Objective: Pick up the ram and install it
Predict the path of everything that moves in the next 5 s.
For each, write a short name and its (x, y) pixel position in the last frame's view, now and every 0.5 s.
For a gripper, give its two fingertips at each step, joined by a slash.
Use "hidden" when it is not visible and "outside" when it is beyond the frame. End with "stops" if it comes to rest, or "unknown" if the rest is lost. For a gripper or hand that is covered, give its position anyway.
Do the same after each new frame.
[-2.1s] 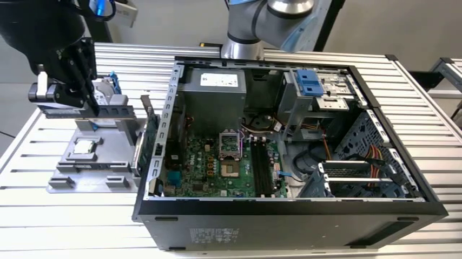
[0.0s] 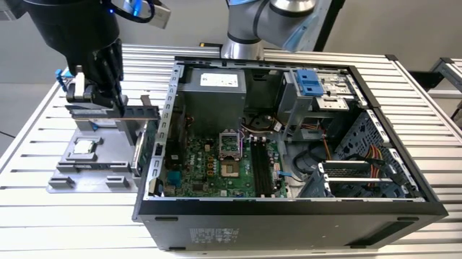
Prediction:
RAM stick: (113, 112) (119, 112) (126, 112) (131, 112) (137, 112) (142, 112) (146, 112) (149, 113) (153, 113) (156, 113) (160, 113)
gripper: (119, 113)/(119, 113) (126, 113)/(126, 113) (132, 114)/(132, 114) (139, 114)/(139, 114) (144, 114)/(144, 114) (149, 114)/(149, 114) (154, 114)/(154, 114) (159, 114)/(159, 114) (162, 114)/(162, 114) (162, 114)/(162, 114) (167, 114)/(167, 114)

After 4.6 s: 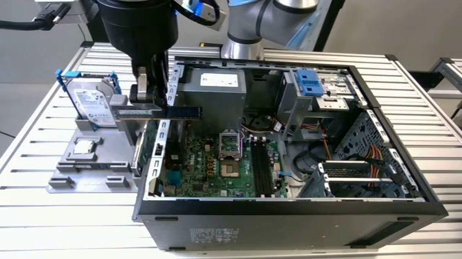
RAM stick: (157, 113) (161, 113) (166, 113) (171, 113) (177, 113) (183, 113) (189, 113) (196, 113) (204, 113) (212, 113) (222, 113)
gripper: (163, 114)/(163, 114) (168, 114)/(168, 114) (173, 114)/(173, 114) (177, 114)/(177, 114) (182, 114)/(182, 114) (188, 114)/(188, 114) (195, 114)/(195, 114) (202, 114)/(202, 114) (210, 115)/(210, 115) (218, 115)/(218, 115) (227, 115)/(227, 115)

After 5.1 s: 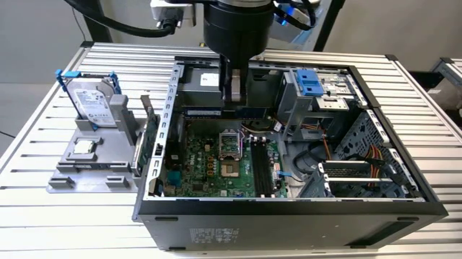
RAM stick: (224, 113) (232, 113) (241, 113) (253, 114) (260, 114) (268, 114) (276, 114) (283, 114) (288, 114) (291, 114) (293, 113)
gripper: (229, 115)/(229, 115) (236, 115)/(236, 115) (245, 115)/(245, 115) (255, 115)/(255, 115) (264, 115)/(264, 115) (270, 116)/(270, 116) (278, 116)/(278, 116) (286, 117)/(286, 117) (291, 117)/(291, 117) (293, 117)/(293, 117) (295, 116)/(295, 116)

